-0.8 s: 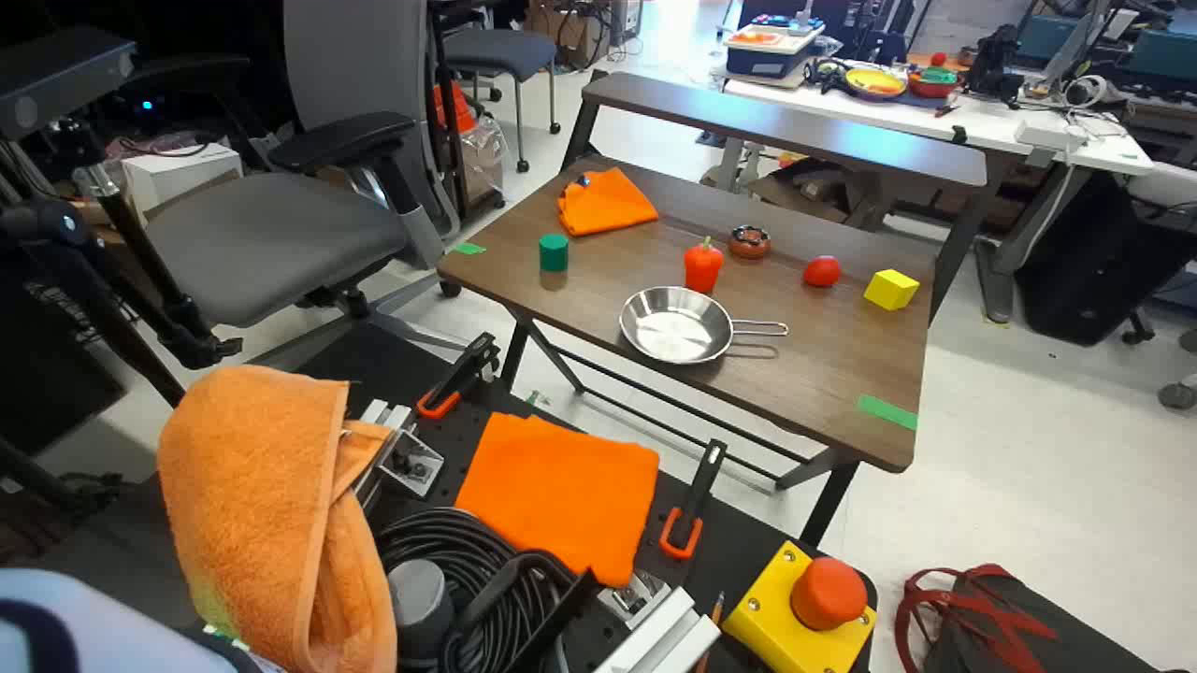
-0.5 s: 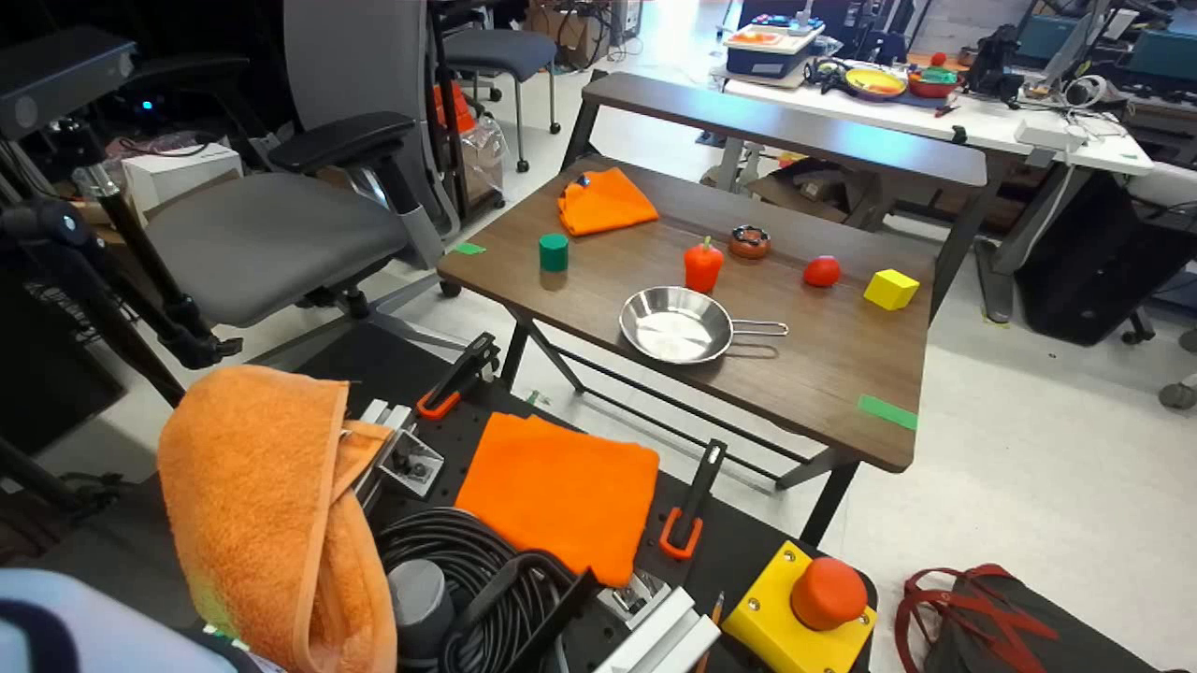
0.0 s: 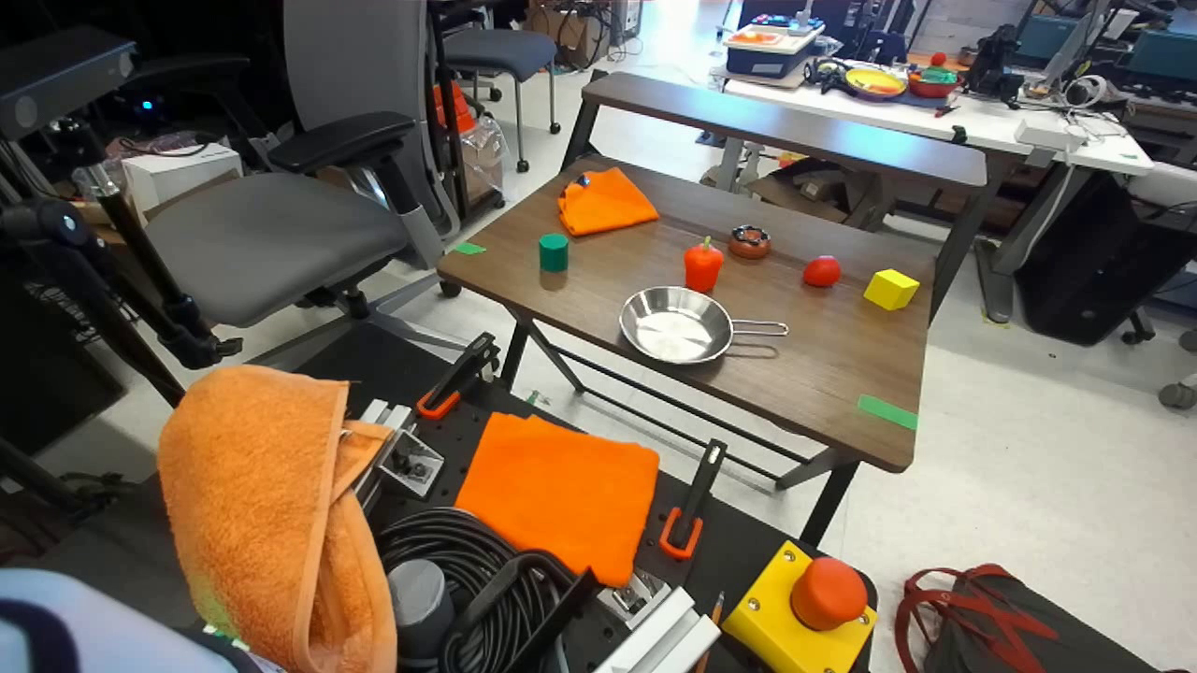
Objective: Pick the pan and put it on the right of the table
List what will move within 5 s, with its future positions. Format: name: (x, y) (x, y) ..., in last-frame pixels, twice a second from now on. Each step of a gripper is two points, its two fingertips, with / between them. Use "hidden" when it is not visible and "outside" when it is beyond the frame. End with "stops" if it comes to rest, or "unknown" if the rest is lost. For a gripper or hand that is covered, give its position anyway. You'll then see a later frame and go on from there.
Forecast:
small steel pan: (683, 325) (683, 325) (683, 325) (683, 325) (683, 325) (683, 325) (680, 322) (689, 314) (706, 318) (733, 323) (779, 313)
gripper: outside outside outside (712, 146)/(622, 116) (690, 241)/(621, 211) (677, 280)/(619, 256) (678, 298)/(633, 280) (661, 297)/(646, 290) (667, 284)/(662, 281) (722, 284)/(720, 282) (850, 270)/(847, 267)

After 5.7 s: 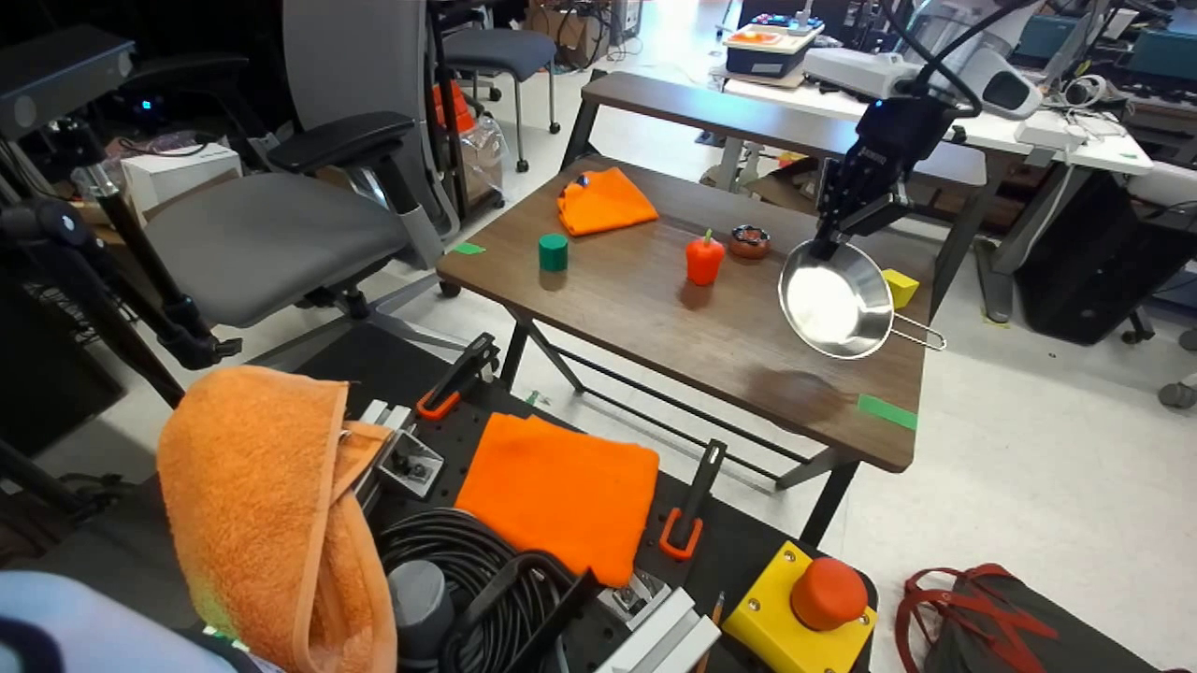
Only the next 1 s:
small steel pan: (842, 301) (838, 341) (838, 351)
gripper: (819, 260)/(817, 258) (817, 302)/(815, 300) (835, 304)/(818, 291)

